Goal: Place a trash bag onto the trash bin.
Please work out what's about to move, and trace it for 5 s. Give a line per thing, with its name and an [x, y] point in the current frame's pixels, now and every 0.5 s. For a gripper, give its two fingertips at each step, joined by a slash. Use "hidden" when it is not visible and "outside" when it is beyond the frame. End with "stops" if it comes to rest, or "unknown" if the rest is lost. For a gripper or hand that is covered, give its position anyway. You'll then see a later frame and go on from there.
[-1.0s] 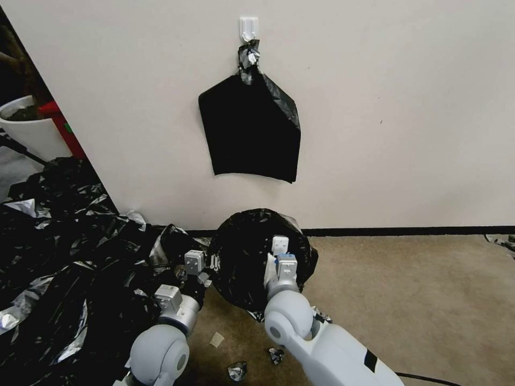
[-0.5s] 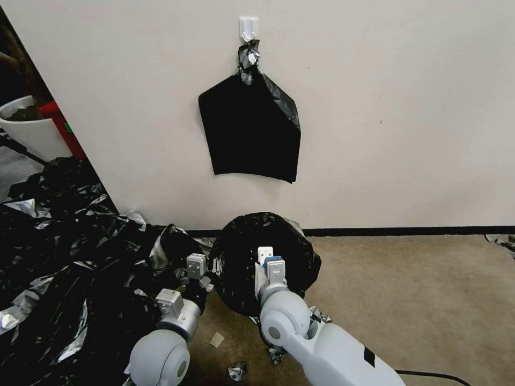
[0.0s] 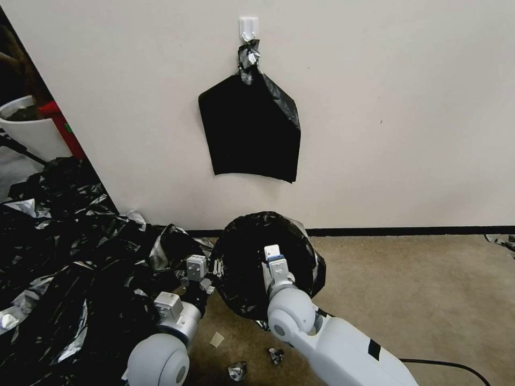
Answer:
black trash bag: [268, 268] [270, 270] [272, 272] [270, 274] [262, 281] [265, 291] [266, 296] stops
round trash bin: [266, 269] [268, 270] [270, 272] [268, 273] [260, 280] [262, 288] [264, 293] stops
robot's left gripper: [224, 246]/[225, 246] [225, 247]/[226, 247] [227, 247]/[228, 247] [226, 251]/[227, 251] [220, 265]/[221, 264] [227, 279]/[228, 279] [213, 275]/[231, 270] [153, 207]/[190, 210] stops
robot's right gripper: [266, 253]/[266, 253] [251, 263]/[251, 264] [264, 259]/[264, 259] [268, 258]/[268, 258] [274, 227]/[256, 235] [293, 229]/[255, 240] [292, 231]/[254, 240] [368, 212]/[328, 211] [373, 215]/[333, 214] stops

